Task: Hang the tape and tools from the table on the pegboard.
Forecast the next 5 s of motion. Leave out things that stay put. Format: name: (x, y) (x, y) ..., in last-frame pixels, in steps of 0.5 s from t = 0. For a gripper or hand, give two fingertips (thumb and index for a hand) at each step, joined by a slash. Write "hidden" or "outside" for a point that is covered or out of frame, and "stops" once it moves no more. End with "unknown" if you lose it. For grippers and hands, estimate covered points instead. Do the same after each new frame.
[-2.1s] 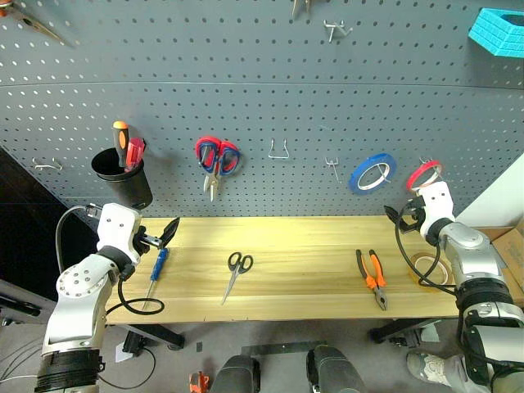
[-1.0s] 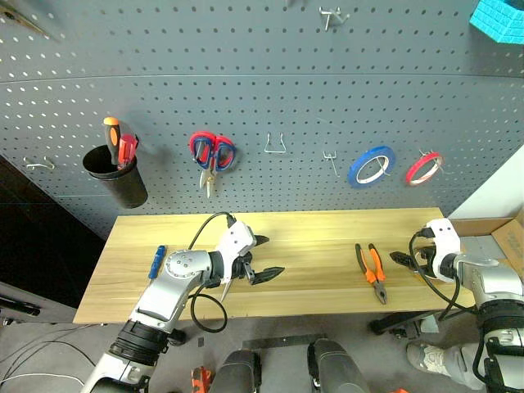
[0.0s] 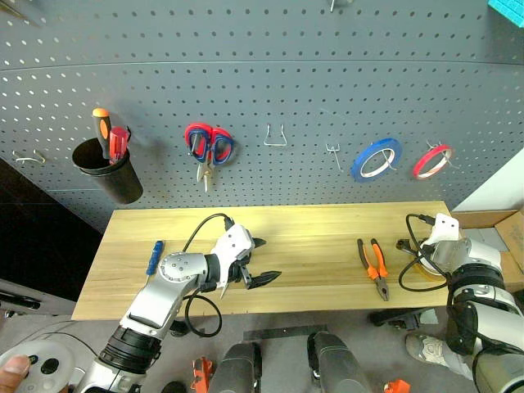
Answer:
yellow tape roll: (432, 260) (430, 258) (417, 224) (350, 165) (323, 166) (314, 167) (328, 169) (324, 164) (324, 163) stops
orange and black pliers: (373, 268) (372, 266) (372, 265) (364, 260) (369, 267) (369, 268) (368, 268) stops
blue screwdriver: (151, 265) (149, 266) (148, 267) (141, 271) (147, 268) (147, 269) (146, 269) stops
left gripper: (266, 242)/(282, 273) (264, 237)/(280, 269) (259, 207)/(281, 236) (237, 184)/(264, 209) (224, 183)/(255, 206) (223, 183)/(253, 207) (223, 183)/(253, 206) (230, 188)/(258, 212) (252, 215)/(274, 244) (270, 243)/(286, 276) (264, 240)/(280, 273)
right gripper: (406, 255)/(424, 250) (412, 257)/(421, 254) (400, 236)/(407, 231) (332, 192)/(340, 183) (303, 189)/(312, 180) (296, 194)/(304, 184) (311, 194)/(318, 185) (308, 191)/(322, 182) (333, 239)/(358, 225) (357, 264)/(379, 258) (359, 268)/(379, 263)
human hand: (24, 359)/(65, 388) (7, 356)/(51, 388) outside outside outside outside outside outside outside outside outside

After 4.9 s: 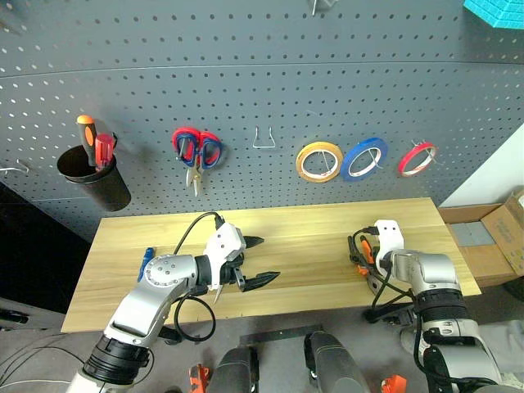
yellow tape roll: (319, 162) (323, 162) (322, 162) (322, 162) (333, 163) stops
orange and black pliers: (365, 265) (367, 265) (364, 262) (322, 212) (253, 112) (254, 94) (263, 83) (270, 102) (281, 121) (290, 129) (288, 129)
small black-handled scissors: (228, 269) (231, 269) (231, 268) (230, 267) (237, 265) stops
blue screwdriver: (143, 273) (146, 270) (146, 270) (145, 270) (152, 265) stops
left gripper: (264, 240)/(280, 273) (261, 240)/(278, 273) (255, 233)/(273, 263) (216, 176)/(250, 192) (194, 167)/(237, 179) (187, 169)/(231, 181) (185, 171)/(229, 183) (185, 172)/(228, 184) (188, 182)/(228, 195) (197, 207)/(231, 222) (217, 260)/(241, 276)
right gripper: (358, 267)/(379, 262) (365, 270)/(376, 266) (360, 266)/(371, 260) (315, 224)/(331, 207) (245, 133)/(267, 109) (244, 110)/(267, 92) (253, 101)/(278, 82) (259, 116)/(284, 99) (272, 137)/(301, 116) (284, 172)/(315, 145) (289, 267)/(306, 237)

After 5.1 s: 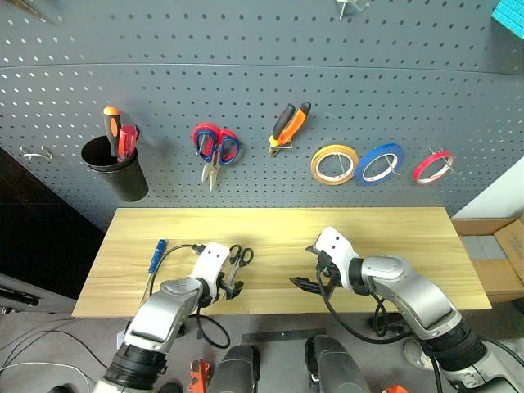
small black-handled scissors: (237, 265) (237, 265) (233, 257) (214, 211) (203, 181) (212, 176) (215, 169) (215, 161) stops
blue screwdriver: (155, 264) (155, 265) (157, 266) (158, 264) (159, 264) (157, 265) (156, 266) (155, 268) (159, 265) (157, 267) (160, 254)
left gripper: (219, 267)/(242, 283) (224, 272)/(241, 277) (226, 264)/(231, 266) (211, 216)/(217, 218) (200, 187)/(207, 190) (209, 181)/(215, 184) (211, 176)/(221, 180) (197, 184)/(215, 189) (154, 245)/(182, 250) (149, 264)/(168, 265) (156, 252)/(165, 253)
right gripper: (290, 279)/(305, 249) (284, 287)/(298, 253) (281, 280)/(296, 247) (270, 258)/(285, 222) (261, 234)/(277, 195) (261, 233)/(276, 194) (260, 231)/(275, 192) (258, 230)/(275, 192) (256, 237)/(275, 201) (256, 254)/(270, 217) (260, 269)/(271, 230)

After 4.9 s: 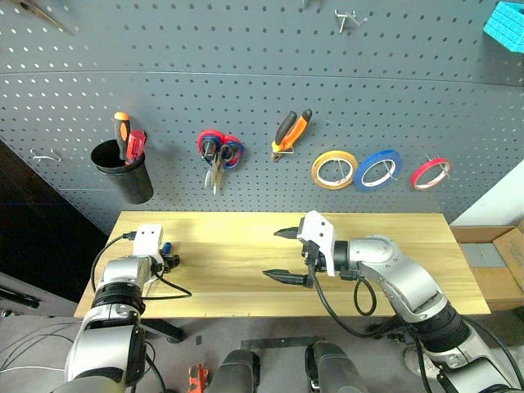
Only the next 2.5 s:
blue screwdriver: (160, 267) (162, 203) (145, 138) (134, 143) (122, 147) (119, 151)
left gripper: (156, 264)/(164, 265) (158, 203)/(169, 204) (135, 137)/(153, 138) (107, 129)/(138, 131) (79, 120)/(123, 123) (52, 97)/(102, 102)
right gripper: (263, 272)/(273, 234) (251, 260)/(263, 214) (242, 246)/(252, 196) (242, 241)/(253, 192) (242, 236)/(253, 187) (250, 241)/(260, 193)

